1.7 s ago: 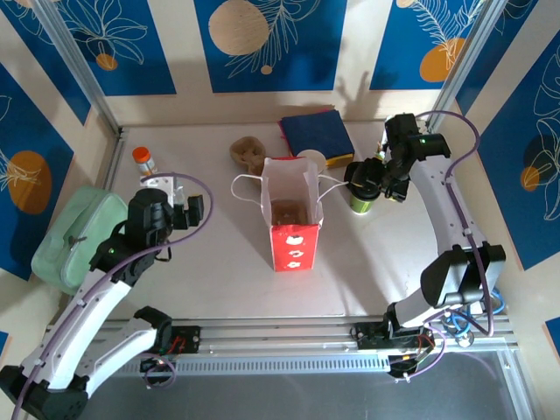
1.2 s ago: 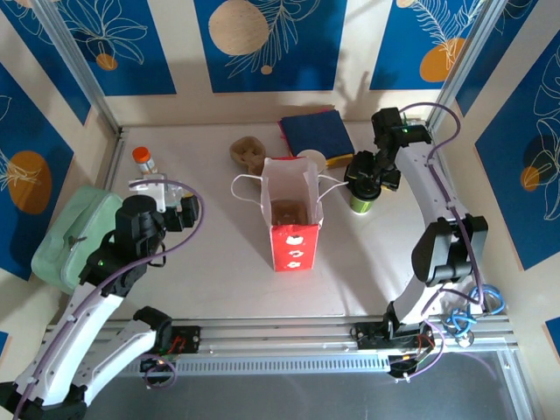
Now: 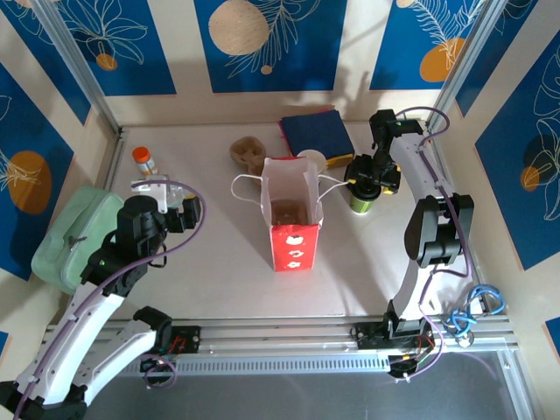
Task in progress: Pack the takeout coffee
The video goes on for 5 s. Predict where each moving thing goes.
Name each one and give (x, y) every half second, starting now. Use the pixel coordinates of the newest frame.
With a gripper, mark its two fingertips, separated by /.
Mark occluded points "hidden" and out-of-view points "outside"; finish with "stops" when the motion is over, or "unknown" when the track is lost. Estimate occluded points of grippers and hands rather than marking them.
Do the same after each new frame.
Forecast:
robot's right gripper: (356, 183)/(384, 190) (356, 183)/(381, 189) (356, 183)/(381, 188) (356, 185)/(380, 189) (353, 186)/(378, 188) (352, 185)/(376, 188) (352, 186)/(376, 190) (352, 186)/(376, 191) (352, 186)/(375, 190) (352, 187)/(373, 190) (353, 191)/(375, 195)

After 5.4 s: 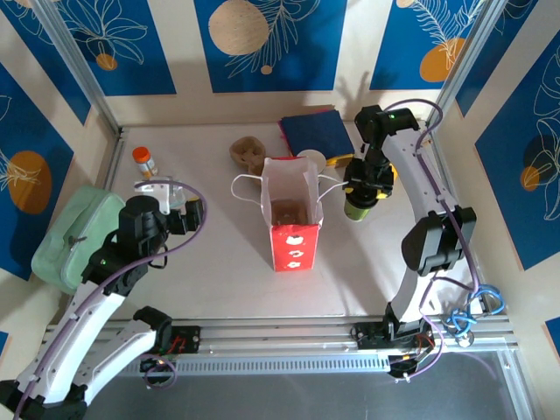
green coffee cup with black lid: (360, 202) (358, 189) (352, 157) (318, 152) (314, 154) (308, 157) (296, 182) (292, 197) (292, 206) (293, 213) (293, 217)
robot's left gripper: (157, 198)/(194, 199) (161, 200)/(197, 201) (163, 200)/(198, 201) (169, 203)/(203, 204) (178, 203)/(208, 204) (180, 201)/(210, 203) (181, 202)/(211, 203) (211, 211)/(234, 218) (242, 224)/(262, 237) (264, 233)/(281, 251) (269, 236)/(284, 256)
robot's right gripper: (353, 192)/(377, 196) (351, 181)/(375, 183) (348, 152)/(373, 156) (316, 148)/(340, 149) (310, 151)/(335, 152) (306, 154)/(330, 155) (290, 178)/(315, 177) (282, 194)/(307, 192) (283, 203)/(307, 200) (283, 211)/(307, 207) (284, 215)/(307, 211)

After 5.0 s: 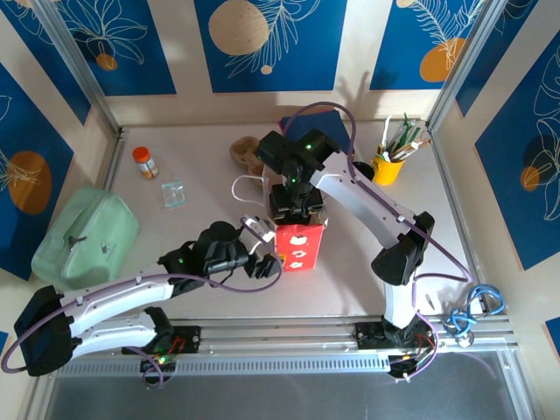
robot's left gripper: (270, 236)/(284, 256) (281, 245)/(292, 268) (275, 244)/(286, 268) (270, 243)/(281, 268) stops
robot's right gripper: (284, 215)/(307, 211) (285, 215)/(307, 211) (286, 220)/(307, 213) (285, 221)/(306, 214) (285, 222)/(306, 215) (287, 230)/(307, 222) stops

